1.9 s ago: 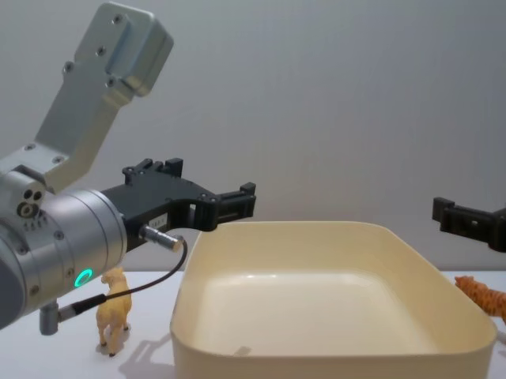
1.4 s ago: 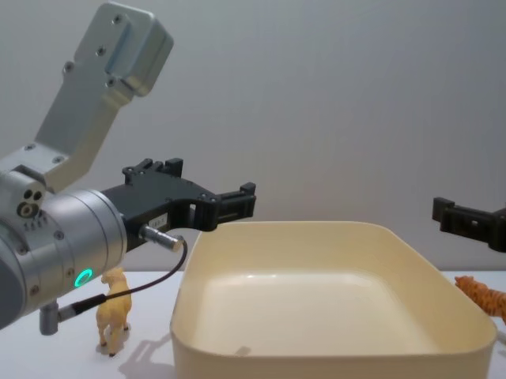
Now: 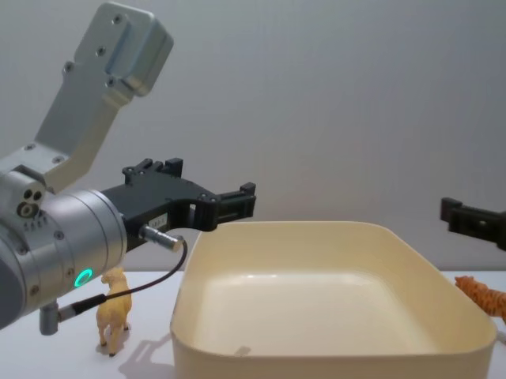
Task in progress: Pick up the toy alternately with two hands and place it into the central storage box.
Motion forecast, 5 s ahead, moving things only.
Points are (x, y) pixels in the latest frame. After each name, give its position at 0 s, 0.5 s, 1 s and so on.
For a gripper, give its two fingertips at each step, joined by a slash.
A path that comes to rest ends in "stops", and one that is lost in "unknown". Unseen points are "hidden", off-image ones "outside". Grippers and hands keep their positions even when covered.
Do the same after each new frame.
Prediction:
black toy panther: hidden hidden hidden hidden hidden hidden hidden hidden hidden (468, 181) (394, 234)
right gripper: (446, 211)/(504, 195) outside outside outside outside outside outside outside outside outside (384, 232)/(405, 222)

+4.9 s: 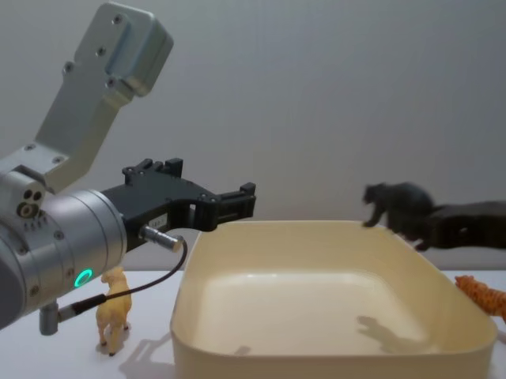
black toy panther: (402, 209) (361, 332) stops
orange striped toy tiger: (488, 302) (488, 302) (488, 302) (488, 302) (488, 302) (488, 302) (488, 302) (488, 302) (479, 254) (471, 207) (441, 178)
right gripper: (399, 227)/(416, 217) (323, 250)/(364, 241) (329, 245)/(381, 235) (428, 246)/(484, 239) (504, 289)/(504, 281) outside outside (479, 313)/(504, 304) (467, 262)/(492, 255) (454, 211)/(479, 207) (423, 180)/(446, 178)

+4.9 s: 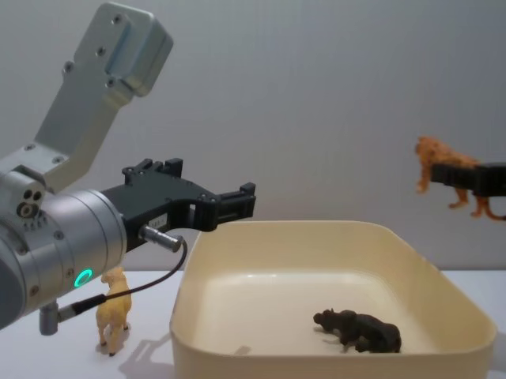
orange striped toy tiger: (453, 171) (391, 207) (377, 311) stops
left gripper: (249, 199)/(176, 171) (249, 199)/(176, 171) (249, 199)/(176, 171) (249, 199)/(176, 171) (240, 200)/(166, 173) (219, 204)/(144, 178) (185, 239)/(112, 214) (149, 282)/(79, 257) (142, 294)/(76, 274) (144, 309)/(83, 295) (140, 306)/(92, 295)
right gripper: (436, 173)/(459, 171) (374, 208)/(396, 206) (327, 259)/(363, 252) (351, 218)/(400, 213) (398, 171)/(454, 168) (431, 153)/(491, 150) (441, 147)/(502, 144) (445, 145)/(504, 141) stops

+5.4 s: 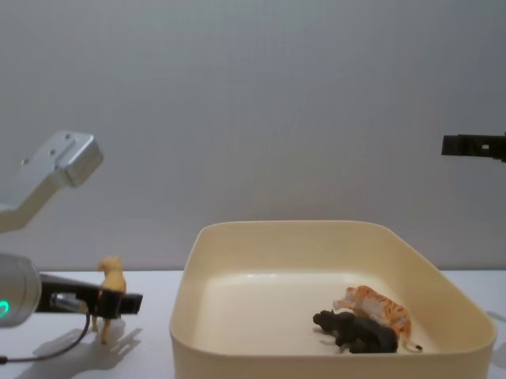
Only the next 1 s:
tan toy lioness: (109, 296) (135, 239) (184, 204)
left gripper: (137, 303)/(100, 295) (160, 250)/(126, 240) (209, 215)/(176, 206)

